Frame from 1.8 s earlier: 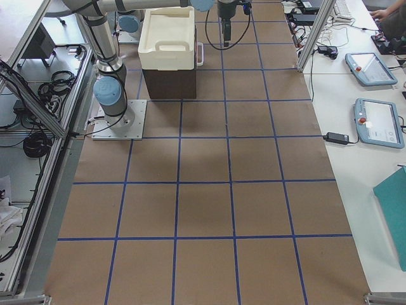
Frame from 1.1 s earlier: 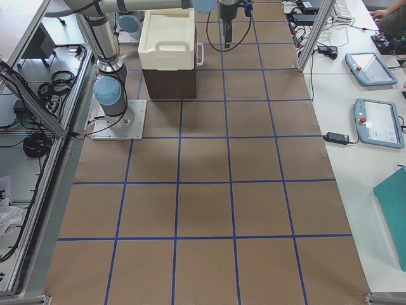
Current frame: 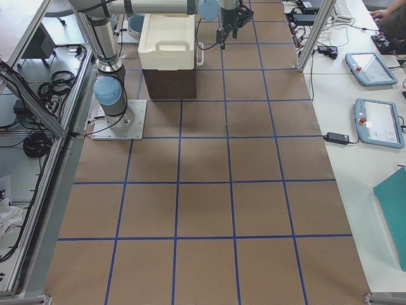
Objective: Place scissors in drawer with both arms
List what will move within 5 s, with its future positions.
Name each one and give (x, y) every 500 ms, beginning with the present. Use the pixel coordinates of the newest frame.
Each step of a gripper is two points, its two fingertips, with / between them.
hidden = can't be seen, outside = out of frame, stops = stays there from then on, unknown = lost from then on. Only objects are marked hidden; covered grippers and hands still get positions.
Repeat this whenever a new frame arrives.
robot's left gripper: outside outside (227, 4)/(217, 7) (232, 6)/(221, 7) (237, 7)/(225, 7) (239, 10)/(227, 9) (237, 10)/(226, 10) (236, 12)/(225, 12) (236, 12)/(226, 12) (233, 13)/(229, 13) (235, 11)/(230, 11)
robot's right gripper: (234, 39)/(224, 49) (232, 42)/(218, 49) (228, 46)/(213, 49) (224, 50)/(209, 51) (221, 51)/(206, 51) (217, 53)/(203, 52) (216, 54)/(202, 52) (214, 56)/(200, 53) stops

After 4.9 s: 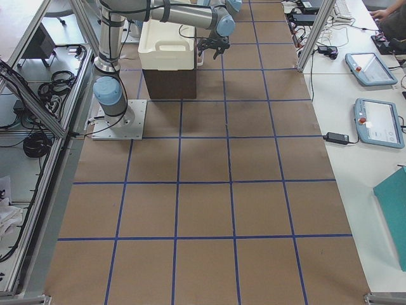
wooden drawer with white handle: (182, 57) (182, 57) (182, 57) (183, 57) (185, 57) (187, 57) (191, 57) (194, 57) (196, 57) (198, 57) (200, 57)
robot's left gripper: (234, 12)/(229, 12) (236, 7)/(231, 7) outside outside outside outside outside outside stops
robot's right gripper: (213, 59)/(199, 56) (213, 59)/(199, 57) (213, 60)/(200, 57) (214, 60)/(200, 57) (217, 59)/(203, 57) (219, 58)/(205, 58) (224, 58)/(211, 59) (227, 57)/(213, 58) (229, 56)/(216, 57) (232, 54)/(218, 56) (233, 55)/(220, 57)

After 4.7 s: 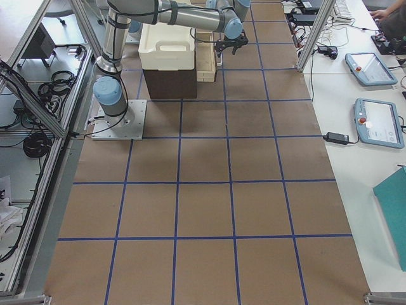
wooden drawer with white handle: (199, 57) (201, 57) (203, 57) (205, 57) (206, 57) (208, 57) (209, 57) stops
robot's right gripper: (232, 55)/(219, 57) (234, 54)/(221, 57) (236, 54)/(223, 57) (238, 54)/(225, 57) (239, 53)/(226, 57) (241, 53)/(228, 57) (242, 54)/(229, 58) (244, 54)/(232, 58) stops

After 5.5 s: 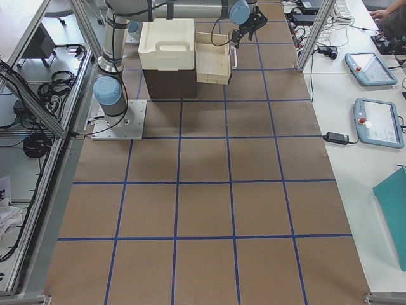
orange-handled scissors: hidden hidden hidden hidden (215, 48) (215, 50) (216, 54) (217, 58) stops
robot's left gripper: outside (226, 6)/(220, 6) (227, 21)/(220, 21) (223, 36)/(217, 36) (219, 47)/(212, 46) (213, 52)/(210, 51) (211, 53)/(210, 52) (216, 47)/(206, 46) (225, 30)/(209, 29) (232, 0)/(217, 3) outside
robot's right gripper: (249, 41)/(237, 48) (252, 43)/(244, 53) (248, 43)/(245, 55) (239, 41)/(238, 53) (235, 35)/(235, 48) (234, 35)/(234, 48) (232, 38)/(232, 50) stops

